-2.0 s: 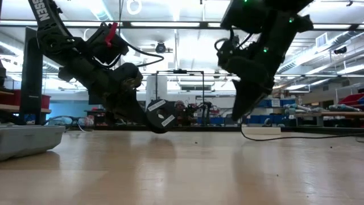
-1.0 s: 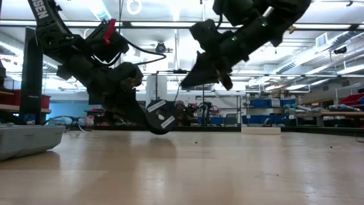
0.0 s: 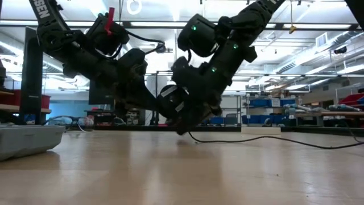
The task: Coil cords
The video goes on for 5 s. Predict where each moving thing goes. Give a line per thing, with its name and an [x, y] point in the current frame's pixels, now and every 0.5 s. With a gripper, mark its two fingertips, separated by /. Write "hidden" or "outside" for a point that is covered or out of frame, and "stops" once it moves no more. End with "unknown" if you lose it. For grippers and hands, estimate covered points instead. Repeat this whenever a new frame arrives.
black spool with white labels: [172, 102] [168, 105] [163, 109] [163, 108] [164, 105] [164, 106] [164, 108] [163, 110] [164, 104] [163, 111] [174, 107]
black cord: [263, 138] [266, 139] [264, 137] [264, 137] [263, 133] [262, 131] [262, 133] [262, 131] [264, 131] [264, 125] [261, 120]
robot's left gripper: [161, 107]/[161, 107] [156, 111]/[156, 111] [150, 115]/[150, 115] [150, 116]/[150, 116] [152, 112]/[152, 112] [153, 112]/[153, 112] [153, 113]/[153, 113] [152, 114]/[152, 114] [152, 114]/[152, 114] [143, 127]/[143, 127] [160, 114]/[160, 114]
robot's right gripper: [180, 135]/[181, 135] [185, 122]/[186, 122] [185, 120]/[189, 121] [202, 81]/[207, 84] [253, 81]/[260, 87] [202, 97]/[205, 103] [198, 96]/[200, 102] [165, 126]/[168, 130] [211, 140]/[211, 140] [202, 128]/[202, 128] [164, 89]/[164, 89]

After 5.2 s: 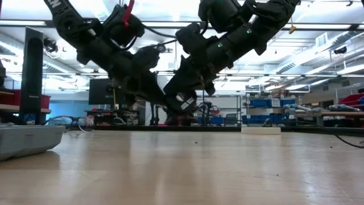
black spool with white labels: [182, 99] [175, 107] [182, 100] [185, 92] [184, 86] [184, 73] [177, 85] [165, 109] [159, 117] [159, 117] [164, 111]
black cord: [260, 118] [257, 117] [262, 121] [265, 125] [266, 120] [266, 116] [266, 118] [261, 123] [256, 126] [253, 128] [251, 128]
robot's left gripper: [169, 104]/[169, 104] [161, 113]/[161, 113] [172, 100]/[172, 100] [174, 98]/[174, 98] [173, 94]/[173, 94] [176, 79]/[176, 79] [172, 84]/[172, 84] [151, 119]/[151, 119] [146, 125]/[146, 125] [149, 122]/[149, 122] [154, 116]/[154, 116]
robot's right gripper: [165, 90]/[165, 90] [164, 81]/[164, 82] [164, 99]/[165, 100] [186, 120]/[188, 122] [189, 121]/[191, 122] [186, 118]/[186, 119] [205, 132]/[205, 132] [209, 134]/[211, 134] [193, 119]/[196, 118] [174, 107]/[177, 108] [174, 107]/[174, 107]

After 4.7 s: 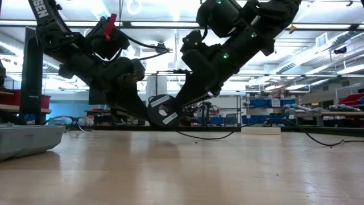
robot's left gripper: [152, 118]/[152, 118] [157, 112]/[157, 112] [157, 108]/[157, 108] [160, 99]/[160, 99] [160, 100]/[160, 100] [158, 107]/[158, 107] stops
robot's right gripper: [172, 106]/[175, 107] [176, 109]/[176, 109] [178, 111]/[178, 111] [179, 113]/[179, 113] [178, 113]/[179, 113] [196, 101]/[198, 102] [210, 133]/[212, 132] [197, 128]/[197, 128] [211, 126]/[211, 126] [226, 144]/[226, 144] [180, 105]/[180, 105]

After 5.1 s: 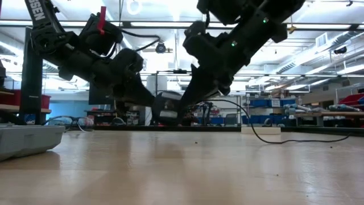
black spool with white labels: [169, 109] [172, 103] [171, 105] [170, 105] [165, 115] [166, 116] [170, 109] [171, 106] [164, 107] [157, 109] [155, 111]
black cord: [248, 121] [240, 121] [229, 123] [222, 124] [219, 116] [200, 114] [205, 124] [212, 131] [216, 133] stops
robot's left gripper: [160, 104]/[160, 104] [159, 106]/[159, 106] [161, 103]/[161, 103] [160, 103]/[160, 103] [155, 113]/[155, 113] [156, 112]/[156, 112] [159, 108]/[159, 108] [163, 101]/[163, 101] [155, 100]/[155, 100] [145, 109]/[145, 109] [145, 109]/[145, 109]
robot's right gripper: [180, 106]/[180, 106] [180, 108]/[180, 108] [186, 117]/[186, 117] [203, 127]/[203, 127] [191, 99]/[191, 99] [161, 76]/[161, 76] [154, 109]/[154, 109] [186, 129]/[186, 129] [202, 142]/[202, 142] [201, 145]/[202, 145] [202, 140]/[203, 139]

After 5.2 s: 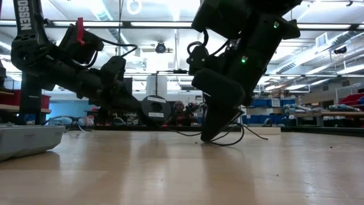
black cord: [218, 133] [220, 124] [218, 129] [224, 137] [225, 138] [225, 138] [225, 138] [225, 138] [222, 137] [216, 133] [207, 124]
robot's left gripper: [145, 109]/[145, 109] [144, 111]/[144, 111] [144, 110]/[144, 110] [144, 110]/[144, 110] [144, 110]/[144, 110] [144, 110]/[144, 110] [144, 111]/[144, 111] [143, 112]/[143, 112] [143, 113]/[143, 113] [143, 113]/[143, 113] [140, 116]/[140, 116]
robot's right gripper: [204, 140]/[207, 139] [204, 117]/[206, 117] [217, 108]/[217, 107] [237, 87]/[239, 88] [209, 101]/[210, 105] [236, 126]/[235, 128] [246, 152]/[245, 151] [226, 121]/[226, 122] [233, 123]/[232, 127] [248, 154]/[248, 154] [206, 115]/[207, 115]

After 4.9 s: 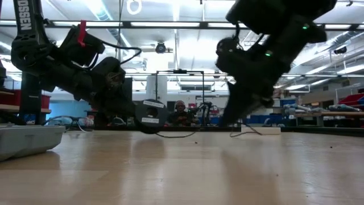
black spool with white labels: [151, 117] [151, 118] [159, 113] [161, 109] [161, 110] [160, 112] [158, 115] [156, 117] stops
black cord: [211, 129] [192, 103] [176, 105] [179, 126] [189, 124] [195, 126] [198, 129] [201, 132] stops
robot's left gripper: [141, 114]/[141, 114] [141, 115]/[141, 115] [149, 111]/[149, 111] [152, 107]/[152, 107] [148, 113]/[148, 113] [146, 114]/[146, 114] [142, 120]/[142, 120] stops
robot's right gripper: [221, 125]/[221, 125] [173, 75]/[173, 75] [144, 75]/[144, 75] [147, 120]/[147, 120] [184, 137]/[184, 137] [198, 127]/[199, 126] [197, 118]/[200, 117] [234, 61]/[239, 60] [222, 99]/[225, 102] [228, 109]/[225, 108] [223, 141]/[219, 139]

